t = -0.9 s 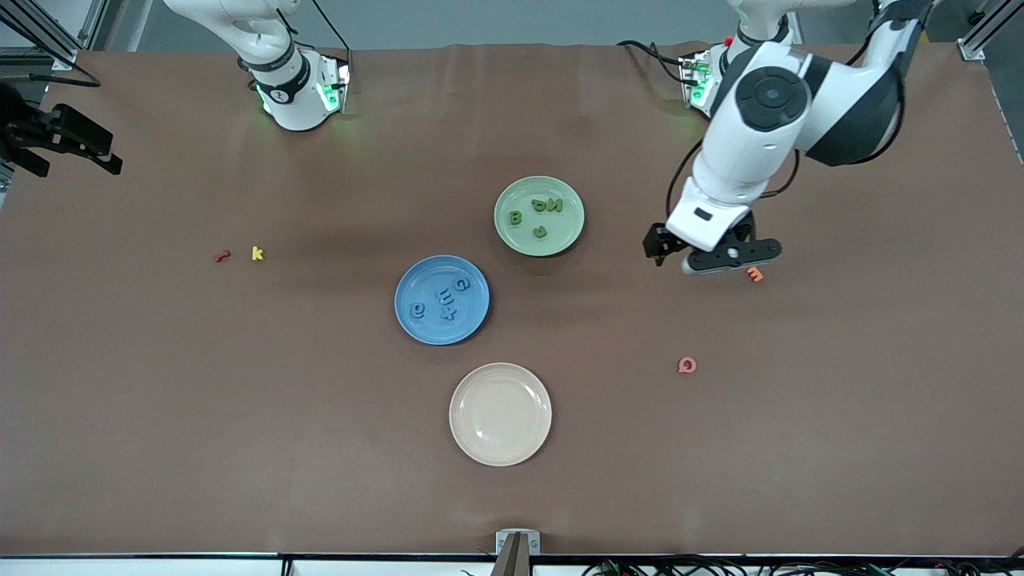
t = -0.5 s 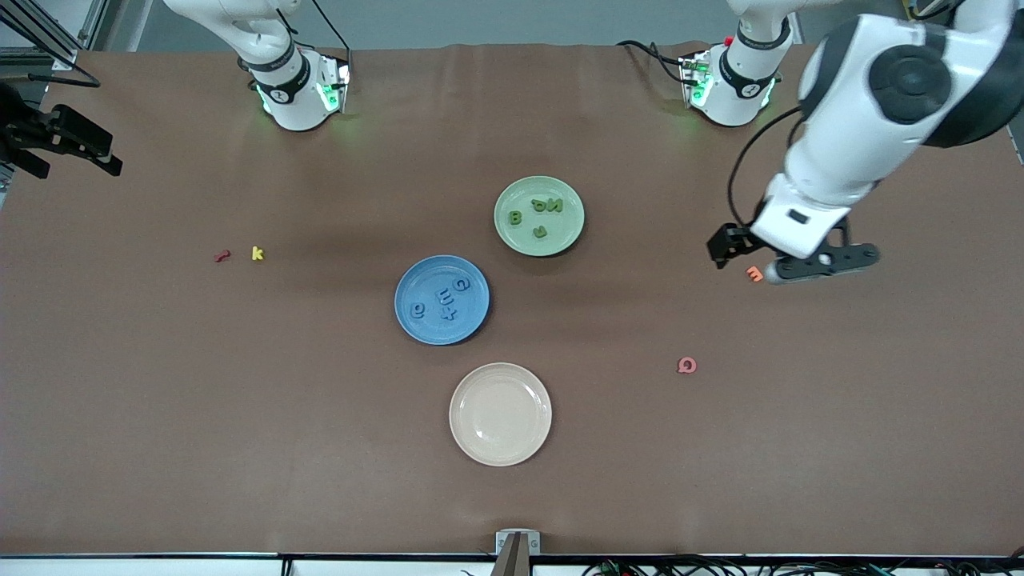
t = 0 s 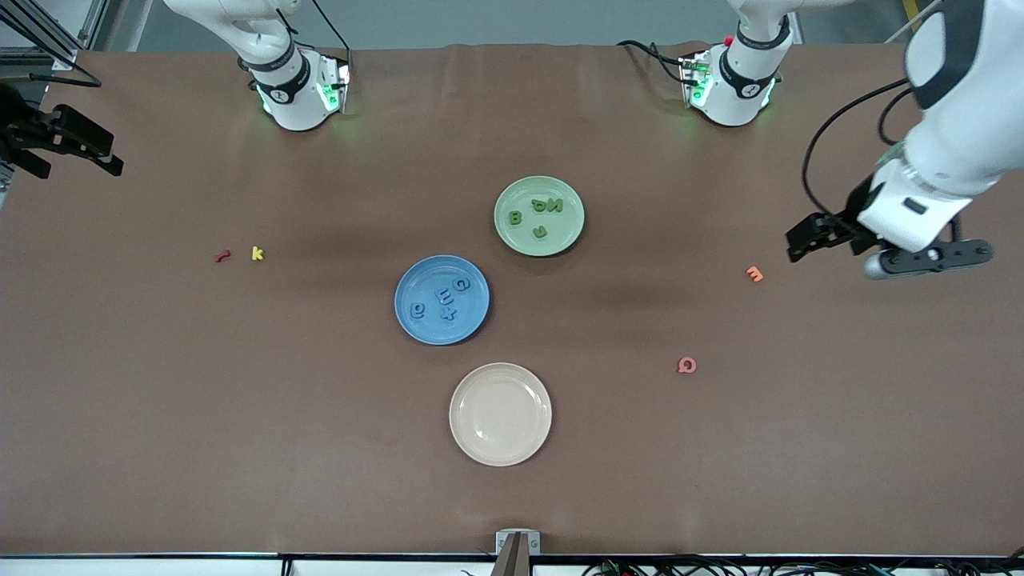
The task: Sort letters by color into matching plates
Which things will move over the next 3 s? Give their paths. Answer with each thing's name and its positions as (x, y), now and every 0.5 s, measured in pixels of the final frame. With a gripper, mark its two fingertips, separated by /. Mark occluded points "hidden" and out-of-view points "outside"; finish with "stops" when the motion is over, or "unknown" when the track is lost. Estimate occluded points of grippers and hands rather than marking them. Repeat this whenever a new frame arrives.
robot's left gripper: (792, 257)/(850, 251) (888, 217)/(952, 217) (924, 178)/(997, 178) (917, 181)/(989, 182) (914, 195)/(986, 197) (910, 209)/(983, 212) (910, 208)/(982, 209)

